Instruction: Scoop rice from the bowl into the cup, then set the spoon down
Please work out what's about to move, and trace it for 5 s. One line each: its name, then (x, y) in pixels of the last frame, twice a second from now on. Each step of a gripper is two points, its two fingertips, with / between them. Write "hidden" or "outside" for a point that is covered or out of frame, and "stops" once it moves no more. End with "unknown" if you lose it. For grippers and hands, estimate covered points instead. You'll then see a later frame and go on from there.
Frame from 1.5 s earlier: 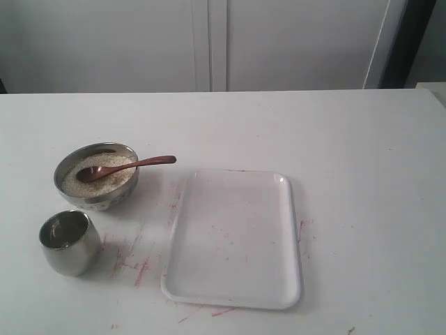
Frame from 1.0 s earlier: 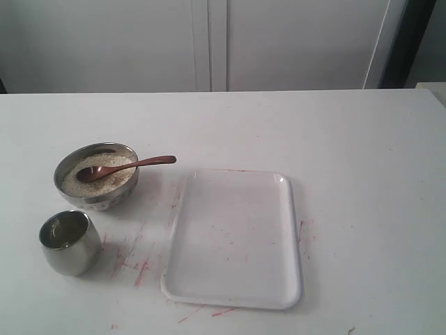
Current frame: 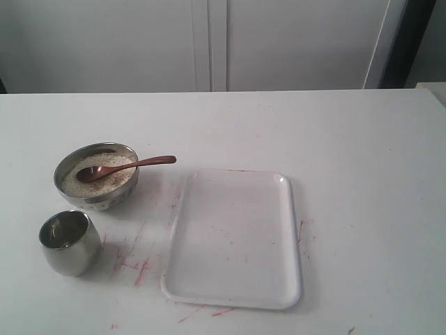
robot's right gripper: outside outside outside outside outside outside outside outside outside outside (207, 38)/(207, 38)

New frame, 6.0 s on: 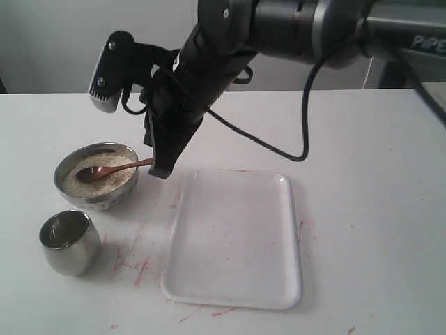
brown wooden spoon: (124, 168) (124, 168) (124, 168) (122, 167) (122, 167) (122, 167) (122, 166) (123, 160) (125, 154) (122, 143) (113, 147)
robot's right gripper: (149, 146)/(149, 146) (139, 181)/(144, 155) (145, 177)/(149, 151) (146, 179)/(150, 154) (154, 182)/(158, 158) (153, 178)/(157, 158) (156, 175)/(158, 164) (156, 163)/(157, 153) (169, 145)/(166, 133) (170, 130)/(166, 117) (164, 128)/(159, 114)

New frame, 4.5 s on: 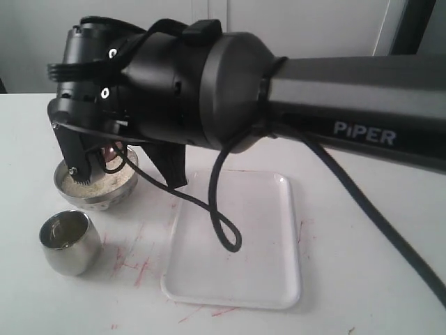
brown wooden spoon: (122, 143) (113, 147) hidden hidden hidden hidden hidden hidden hidden hidden hidden
robot's right gripper: (170, 130)/(166, 117) (164, 128)/(159, 114) (158, 117)/(152, 104) (159, 133)/(153, 121) (164, 150)/(158, 140) (160, 149)/(154, 139) (159, 156)/(153, 145) (152, 166)/(148, 155) (150, 168)/(148, 157) (154, 174)/(154, 162) (154, 177)/(155, 165)

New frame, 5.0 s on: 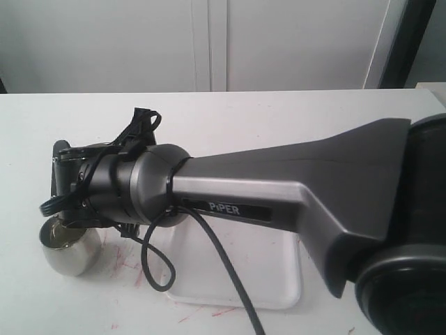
robot's right gripper: (154, 177)/(155, 165) (150, 169)/(153, 156) (143, 158)/(145, 144) (133, 166)/(134, 151) (157, 190)/(156, 175) (150, 197)/(148, 182) (143, 185)/(139, 171) (141, 174)/(134, 161) (133, 172)/(124, 160) (134, 164)/(123, 153) (125, 164)/(114, 153)

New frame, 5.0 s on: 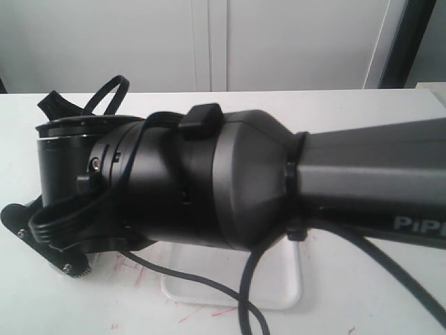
brown wooden spoon: hidden hidden hidden hidden (240, 29) (249, 76) hidden hidden hidden hidden hidden
robot's right gripper: (125, 164)/(114, 153) (130, 162)/(120, 150) (136, 130)/(140, 114) (194, 66)/(211, 55) (244, 78)/(263, 74) (250, 108)/(268, 106) (248, 187)/(263, 184) (241, 219)/(254, 215) (249, 239)/(261, 234) (249, 237)/(261, 232) (248, 244)/(259, 238)

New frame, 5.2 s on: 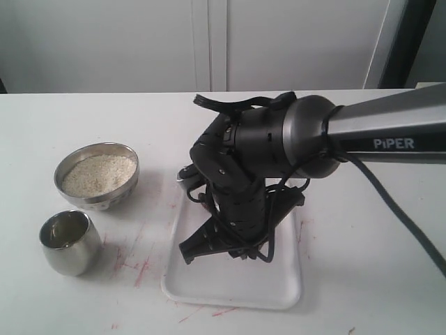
brown wooden spoon: hidden (226, 227) (224, 237) (223, 241) stops
robot's right gripper: (242, 252)/(252, 246) (244, 257)/(250, 253) (240, 262)/(258, 251) (242, 261)/(260, 250) (230, 198)/(230, 198) (226, 81)/(227, 81) (362, 35)/(362, 35) outside outside outside (396, 283)/(396, 283)

